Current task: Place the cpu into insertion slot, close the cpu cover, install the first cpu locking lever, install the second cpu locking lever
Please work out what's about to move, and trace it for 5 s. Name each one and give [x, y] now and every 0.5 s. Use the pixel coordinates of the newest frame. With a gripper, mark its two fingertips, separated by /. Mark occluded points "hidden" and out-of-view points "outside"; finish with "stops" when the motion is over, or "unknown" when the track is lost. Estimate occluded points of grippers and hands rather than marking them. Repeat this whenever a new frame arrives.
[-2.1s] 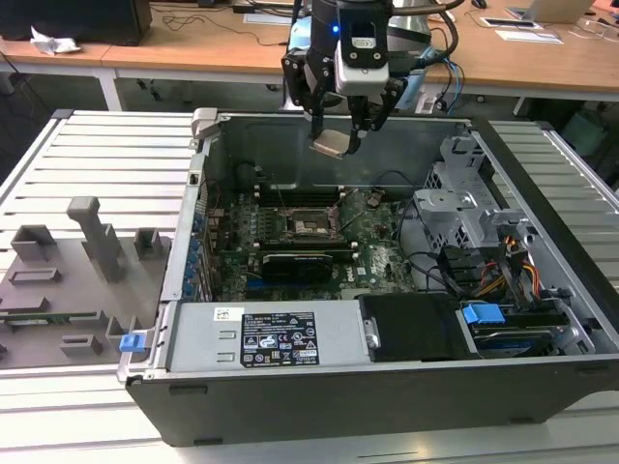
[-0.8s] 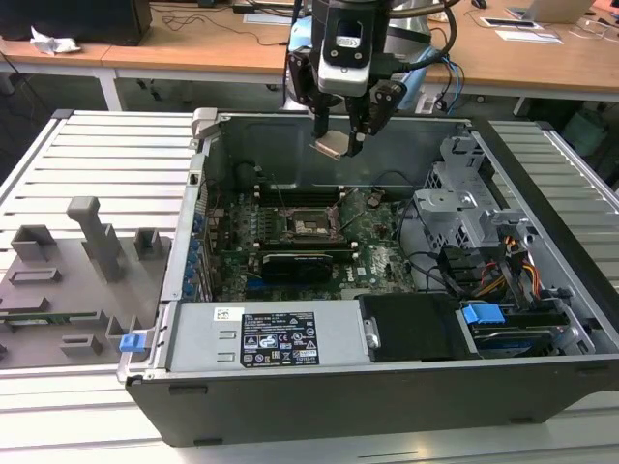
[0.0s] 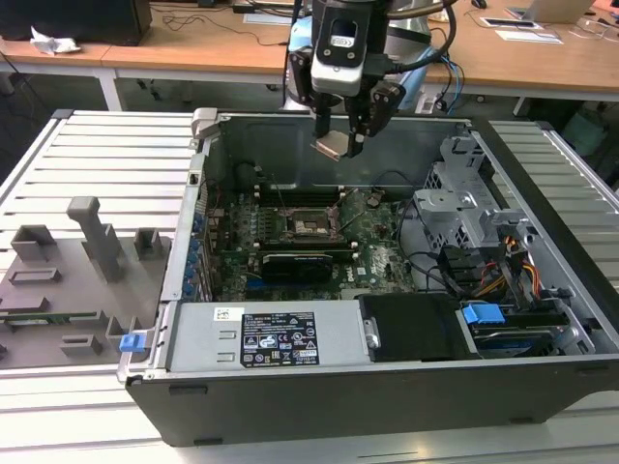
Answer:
silver cpu chip: [334, 145] [334, 146] [335, 146] [335, 147] [336, 147] [336, 150] [337, 153] [337, 155] [338, 158] [336, 162] [334, 166]
gripper: [351, 154]/[324, 139] [351, 155]/[325, 139] [351, 156]/[326, 139] [351, 157]/[327, 140] [350, 158]/[329, 140] [350, 160]/[331, 141] [348, 162]/[333, 142] [348, 164]/[334, 144] [346, 171]/[334, 150] [345, 174]/[335, 153] [343, 180]/[335, 159]

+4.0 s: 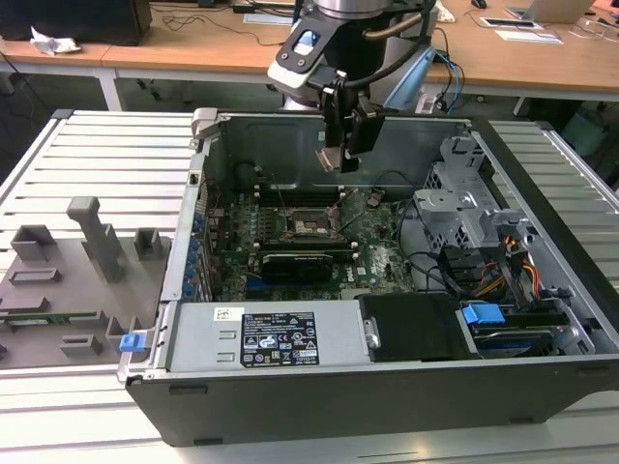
silver cpu chip: [338, 158] [336, 162] [334, 166] [332, 170] [331, 174] [327, 178] [325, 180] [325, 183] [325, 185] stops
gripper: [346, 171]/[334, 150] [345, 174]/[335, 153] [343, 180]/[335, 159] [341, 185]/[334, 164] [338, 188]/[332, 167] [333, 192]/[327, 171] [332, 194]/[326, 173] [331, 196]/[326, 175] [331, 198]/[325, 177] [331, 201]/[325, 180] [330, 203]/[325, 182]

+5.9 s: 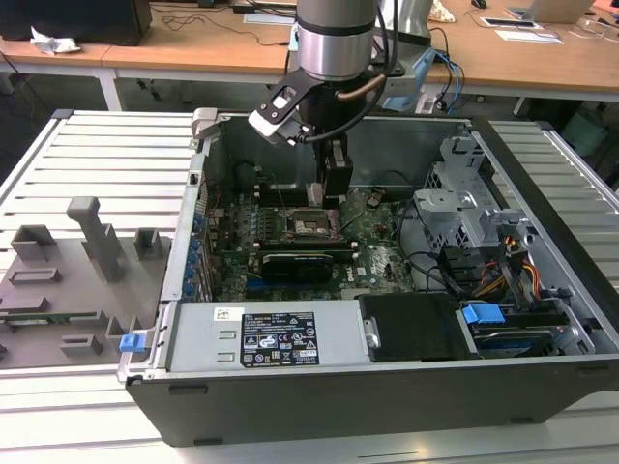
silver cpu chip: [323, 194] [322, 196] [321, 198] [320, 200] [319, 202] [319, 203] [318, 204] [317, 204] stops
gripper: [329, 208]/[324, 187] [329, 209]/[324, 188] [328, 213]/[323, 192] [326, 215]/[321, 194] [326, 216]/[321, 194] [325, 217]/[320, 196] [325, 218]/[320, 197] [324, 218]/[319, 197] stops

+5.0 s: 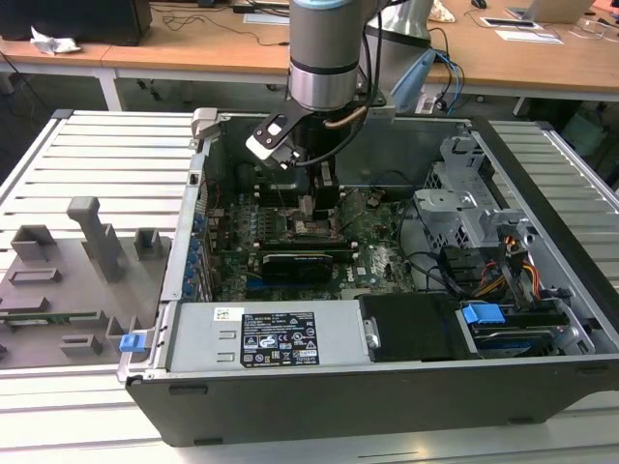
silver cpu chip: [313, 206] [313, 209] [313, 212] [312, 214] [312, 217] [311, 219] stops
gripper: [319, 219]/[315, 199] [320, 221]/[316, 201] [318, 225]/[314, 204] [317, 227]/[313, 207] [314, 231]/[311, 211] [314, 233]/[311, 213] stops

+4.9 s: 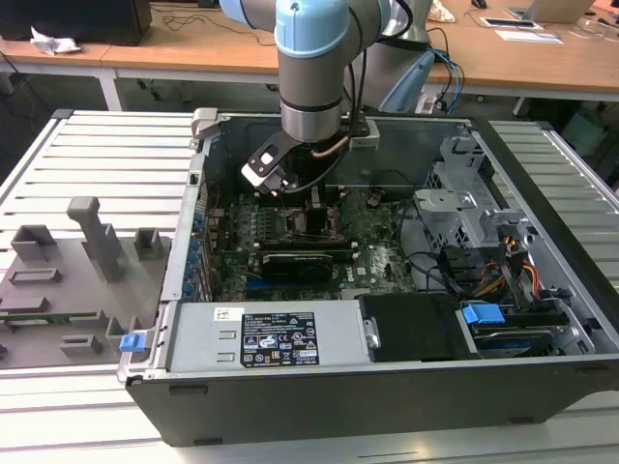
gripper: [313, 237]/[309, 214] [313, 236]/[309, 213] [313, 234]/[309, 211] [313, 231]/[310, 208] [313, 226]/[311, 215] [312, 219]/[312, 219] [312, 218]/[312, 218] [312, 216]/[312, 216] [313, 214]/[313, 213] [313, 210]/[313, 210] [314, 196]/[314, 196]

